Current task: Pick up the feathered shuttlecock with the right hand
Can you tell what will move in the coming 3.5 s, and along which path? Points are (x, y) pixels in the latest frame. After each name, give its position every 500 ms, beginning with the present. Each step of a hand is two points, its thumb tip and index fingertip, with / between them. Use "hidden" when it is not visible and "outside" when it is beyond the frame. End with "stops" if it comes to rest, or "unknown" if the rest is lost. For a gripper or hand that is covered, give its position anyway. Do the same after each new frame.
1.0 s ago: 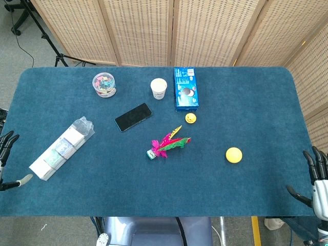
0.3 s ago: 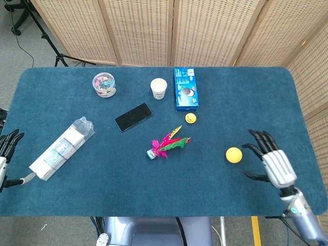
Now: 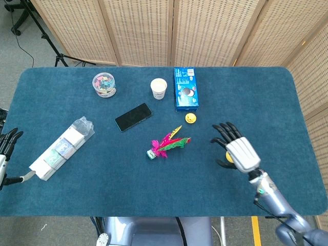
colorful feathered shuttlecock: (167, 145) (167, 145) (167, 145) (167, 145) (178, 148) (187, 149) (181, 152) (176, 153)
right robot hand: (217, 161)/(211, 141) (195, 149)/(187, 134) (189, 148)/(183, 135) (184, 144)/(181, 136) (186, 141)/(183, 134) (182, 142)/(178, 135) (175, 145)/(170, 138) (167, 148)/(161, 142)

